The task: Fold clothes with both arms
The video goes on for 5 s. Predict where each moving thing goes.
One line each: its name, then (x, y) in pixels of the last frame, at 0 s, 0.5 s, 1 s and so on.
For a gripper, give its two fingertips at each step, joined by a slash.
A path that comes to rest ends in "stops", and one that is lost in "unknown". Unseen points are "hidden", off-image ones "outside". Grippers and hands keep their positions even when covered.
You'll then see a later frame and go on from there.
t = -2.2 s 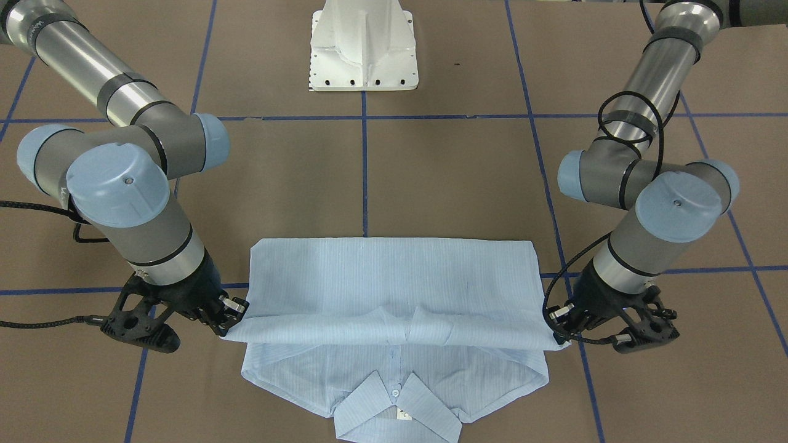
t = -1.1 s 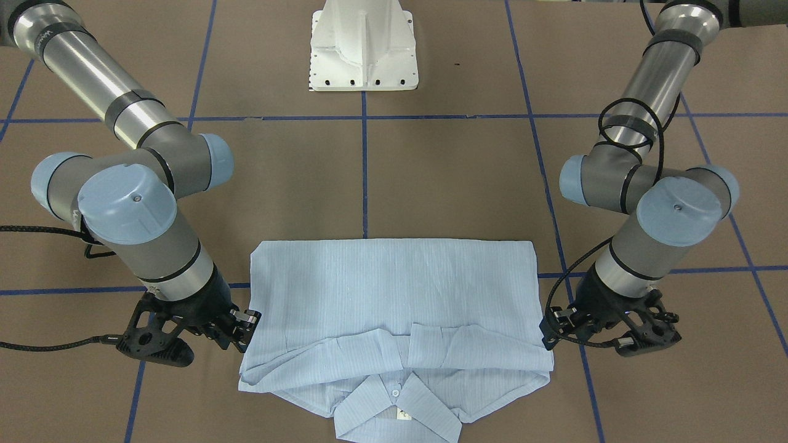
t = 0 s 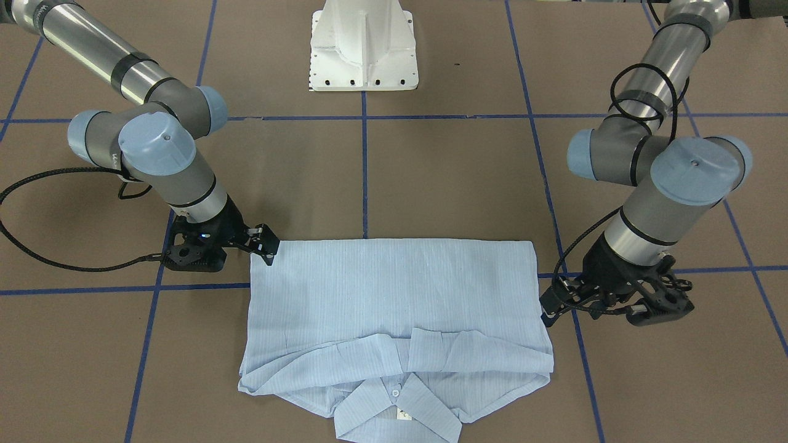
light blue collared shirt: (395, 326) (395, 326) (395, 326) (395, 326) (395, 326) (395, 326) (393, 324) (390, 322) (361, 296) (309, 248) (286, 207)
robot's left gripper: (589, 316)/(546, 322) (588, 314)/(545, 321) (589, 314)/(547, 320) (589, 313)/(547, 320) (590, 313)/(548, 321) (591, 313)/(549, 320) (590, 313)/(548, 320) (591, 313)/(548, 320) (591, 304)/(549, 310) (584, 289)/(543, 296) (580, 282)/(539, 289)
robot's right gripper: (269, 263)/(226, 261) (273, 251)/(236, 250) (268, 253)/(248, 253) (262, 257)/(245, 257) (260, 258)/(246, 258) (268, 255)/(247, 255) (263, 255)/(254, 255) (259, 249)/(258, 249) (224, 204)/(224, 204) (192, 142)/(192, 142) (227, 62)/(226, 62)

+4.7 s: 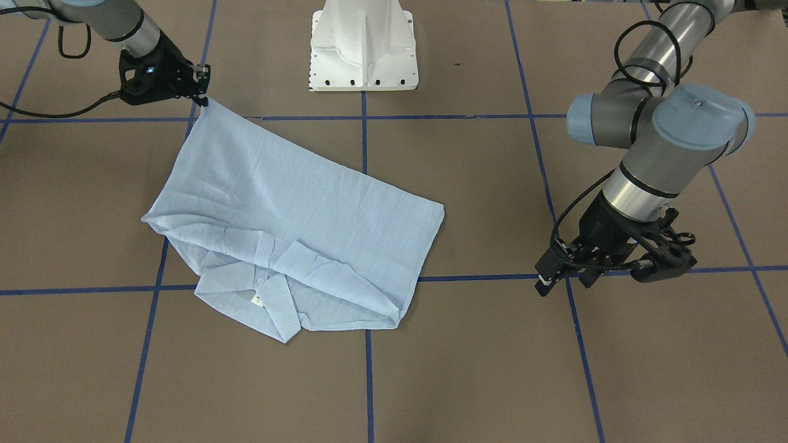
light blue collared shirt: (289, 230) (284, 193) (282, 178) (282, 178) (282, 178) (282, 178) (282, 178) (282, 178) (295, 191) (320, 214) (344, 237)
robot's left gripper: (581, 285)/(540, 292) (580, 280)/(539, 286) (548, 261)/(507, 264) (460, 198)/(422, 203) (421, 174)/(386, 182) (423, 184)/(392, 193) (421, 189)/(398, 196) (409, 191)/(405, 192) (419, 204)/(419, 204) (465, 259)/(464, 259) (449, 329)/(448, 329)
robot's right gripper: (203, 108)/(203, 108) (234, 46)/(234, 46) (254, 57)/(234, 63) (245, 95)/(205, 105) (233, 121)/(192, 130) stops

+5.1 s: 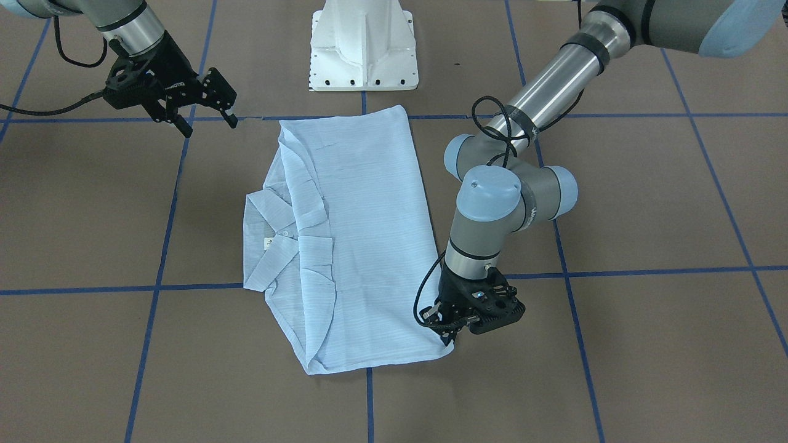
light blue collared shirt: (350, 242) (357, 258) stops
robot's left gripper: (447, 342)/(446, 342) (448, 368)/(448, 368) (454, 372)/(444, 374) (487, 368)/(443, 377) (516, 299)/(471, 305) (533, 236)/(487, 238) (534, 229)/(489, 231) (531, 229)/(486, 230) (521, 223)/(476, 225) stops
robot's right gripper: (234, 126)/(192, 135) (234, 126)/(193, 135) (236, 126)/(194, 135) (251, 133)/(209, 143) (287, 150)/(245, 157) (323, 161)/(282, 165) (324, 162)/(285, 167) (317, 165)/(278, 171) (276, 170)/(235, 175) (235, 167)/(190, 172) (287, 184)/(241, 191)

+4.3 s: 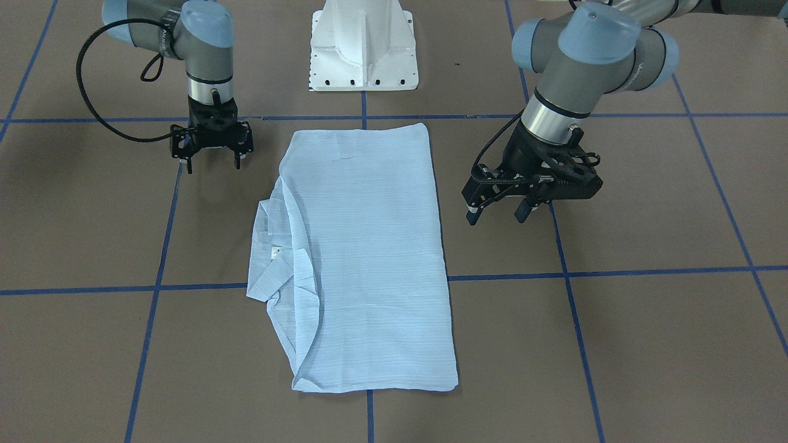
robot's left gripper: (516, 221)/(472, 223) (516, 221)/(471, 223) (504, 213)/(461, 214) (436, 155)/(400, 159) (427, 135)/(393, 141) (432, 134)/(400, 141) (428, 134)/(403, 139) (423, 135)/(406, 139) (413, 132)/(412, 132) (408, 120)/(407, 120) (405, 115)/(405, 115)
robot's right gripper: (237, 168)/(194, 172) (266, 175)/(220, 182) (300, 181)/(253, 189) (308, 157)/(263, 166) (311, 149)/(266, 157) (312, 148)/(267, 155) (312, 148)/(267, 155) (311, 147)/(266, 154) (312, 145)/(266, 151) (318, 138)/(275, 138) (323, 132)/(287, 122)

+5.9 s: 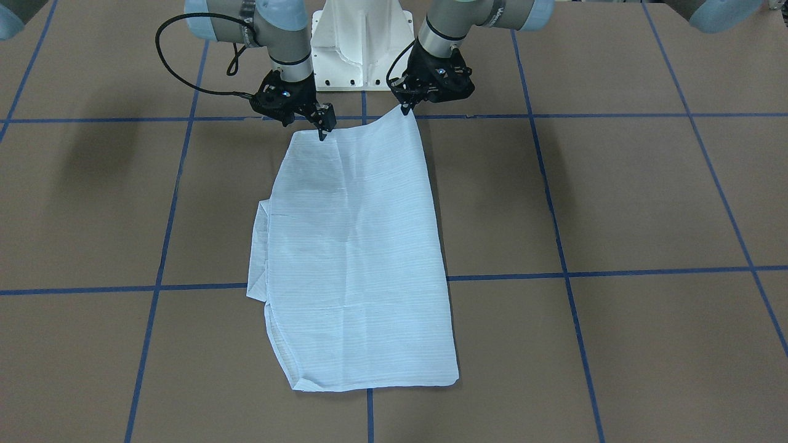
light blue collared shirt: (357, 258) (357, 258) (357, 258) (358, 258) (359, 256) (360, 244) (361, 232) (364, 208) (368, 177) (372, 197) (376, 218)
robot's left gripper: (405, 114)/(404, 114) (405, 114)/(405, 114) (406, 115)/(406, 115) (407, 115)/(406, 115) (407, 116)/(407, 116) (407, 115)/(406, 115) (409, 99)/(409, 99) (413, 54)/(412, 54) (414, 49)/(414, 49) (431, 100)/(430, 100) (439, 165)/(438, 165)
robot's right gripper: (321, 138)/(288, 125) (324, 137)/(291, 125) (326, 139)/(292, 127) (326, 141)/(294, 128) (314, 138)/(309, 136) (315, 131)/(315, 131) (313, 116)/(313, 116) (315, 75)/(315, 75) (319, 65)/(319, 65) (322, 118)/(322, 118) (326, 188)/(325, 188)

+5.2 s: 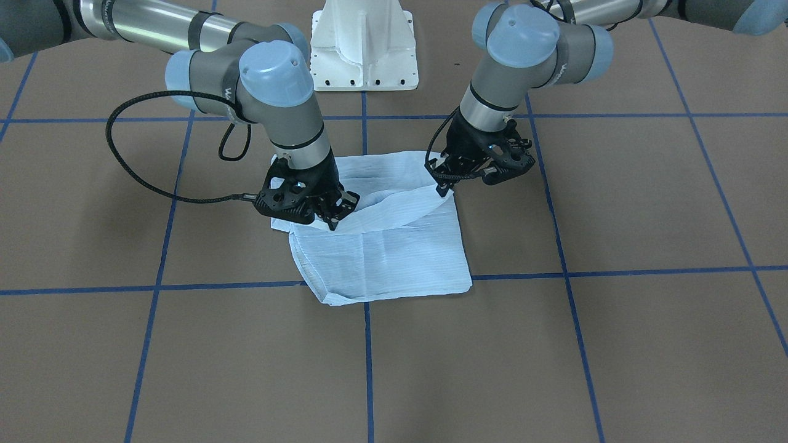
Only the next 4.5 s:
robot's left gripper: (441, 193)/(441, 193) (451, 236)/(450, 236) (457, 252)/(456, 252) (458, 255)/(458, 256) (461, 258)/(460, 258) (488, 255)/(457, 269) (527, 261)/(490, 275) (644, 264)/(597, 269) (785, 250)/(726, 244) outside
robot's right gripper: (332, 222)/(332, 222) (331, 258)/(331, 258) (333, 272)/(333, 272) (339, 276)/(339, 276) (341, 284)/(340, 284) (350, 301)/(318, 293) (313, 310)/(266, 300) (168, 285)/(109, 283) (30, 247)/outside outside

